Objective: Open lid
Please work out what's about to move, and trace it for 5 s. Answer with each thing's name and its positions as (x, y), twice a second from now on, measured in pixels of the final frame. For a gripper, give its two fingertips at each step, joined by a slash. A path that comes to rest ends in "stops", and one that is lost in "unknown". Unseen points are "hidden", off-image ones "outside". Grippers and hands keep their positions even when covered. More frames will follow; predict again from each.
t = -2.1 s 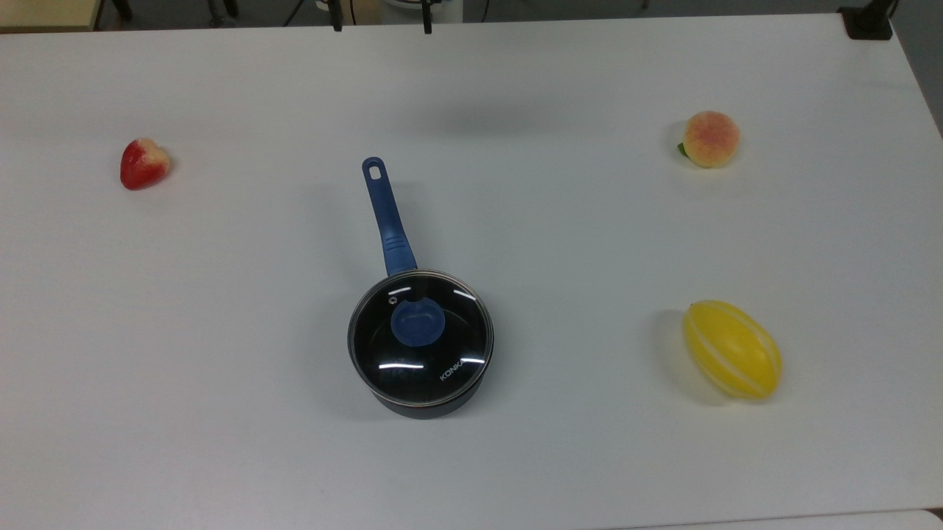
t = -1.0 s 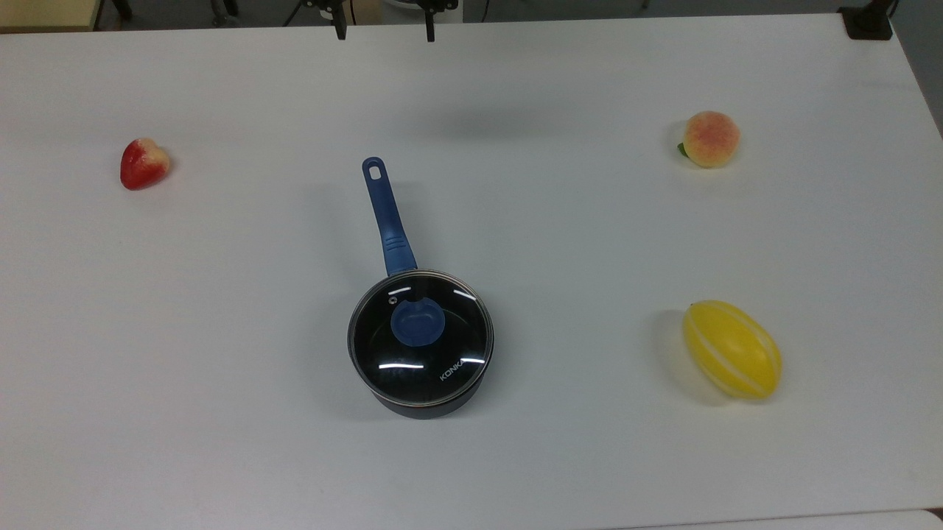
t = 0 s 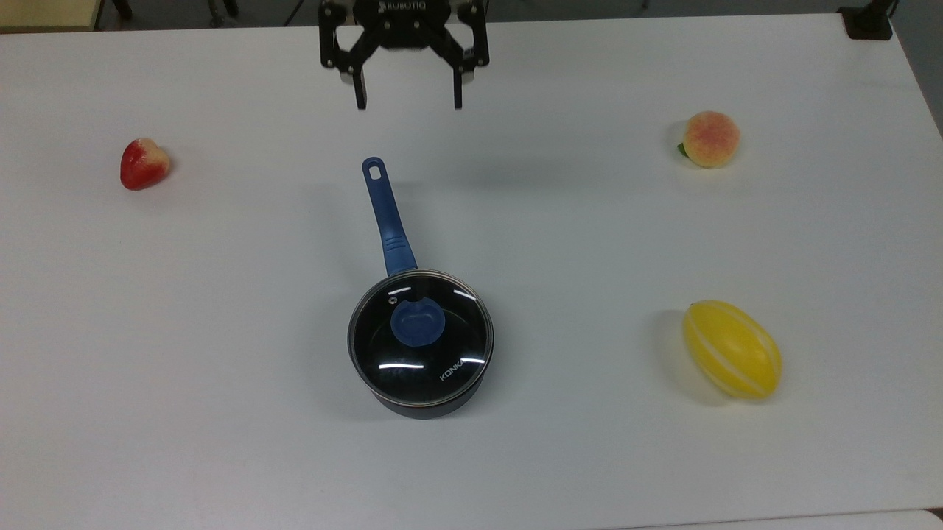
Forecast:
glass lid with blue knob: (421, 339) (421, 339) (421, 339) (421, 339) (421, 339) (421, 339) (426, 338) (418, 327) (399, 308) (328, 238) (270, 183)
black two-finger gripper: (361, 107)/(458, 107) (355, 199)/(447, 207) (357, 265)/(446, 271) (376, 303)/(462, 312) (385, 315)/(464, 325) (385, 316)/(457, 328) (390, 318)/(452, 328) (378, 310)/(440, 319) (352, 293)/(418, 299) (278, 221)/(338, 239) (223, 164)/(276, 185)

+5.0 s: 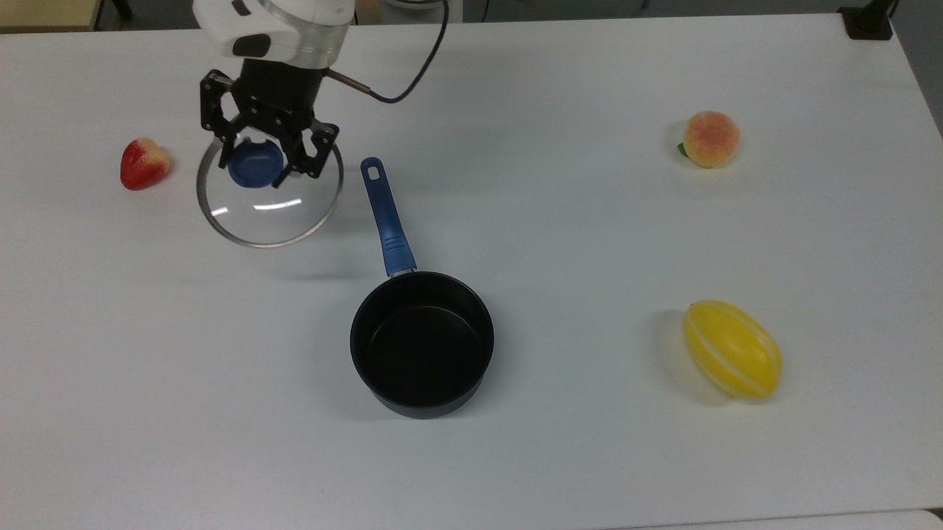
glass lid with blue knob: (270, 184) (274, 142) (297, 128) (319, 144) (325, 151) (332, 150) (342, 148) stops
black two-finger gripper: (222, 165)/(276, 185) (233, 131)/(283, 147) (261, 122)/(308, 132) (287, 132)/(331, 141) (293, 138)/(335, 148) (296, 128)/(345, 142) (299, 112)/(360, 132) (317, 98)/(384, 119) (358, 54)/(435, 74) (352, 27)/(442, 33) (325, 21)/(420, 19)

